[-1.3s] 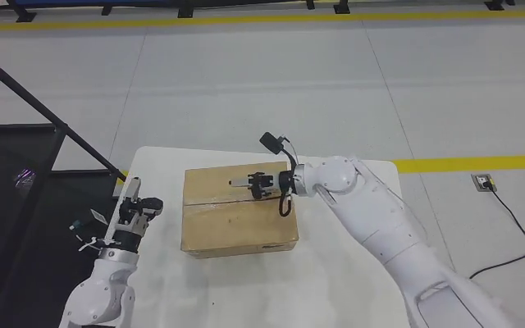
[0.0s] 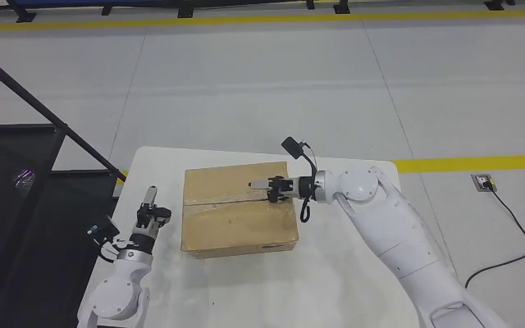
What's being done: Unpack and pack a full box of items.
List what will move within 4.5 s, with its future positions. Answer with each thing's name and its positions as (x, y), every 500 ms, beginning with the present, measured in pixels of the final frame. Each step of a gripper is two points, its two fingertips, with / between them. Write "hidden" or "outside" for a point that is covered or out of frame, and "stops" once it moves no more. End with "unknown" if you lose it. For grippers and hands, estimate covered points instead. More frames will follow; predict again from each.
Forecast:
brown cardboard box: (239, 211) (239, 211) (239, 211) (239, 211) (239, 211) (239, 211) (242, 211) (247, 210) (252, 210) (252, 210)
robot's left gripper: (162, 210)/(152, 186) (169, 211)/(159, 187) (175, 213)/(166, 189) (175, 214)/(167, 191) (164, 207)/(142, 184) (198, 206)/(180, 182) (201, 204)/(186, 178) stops
robot's right gripper: (250, 184)/(270, 193) (237, 186)/(258, 194) (223, 188)/(245, 196) (202, 199)/(228, 204) (200, 190)/(224, 197) (217, 192)/(235, 199) (232, 190)/(249, 199) (252, 181)/(266, 194) (265, 183)/(278, 194) (280, 179)/(290, 195)

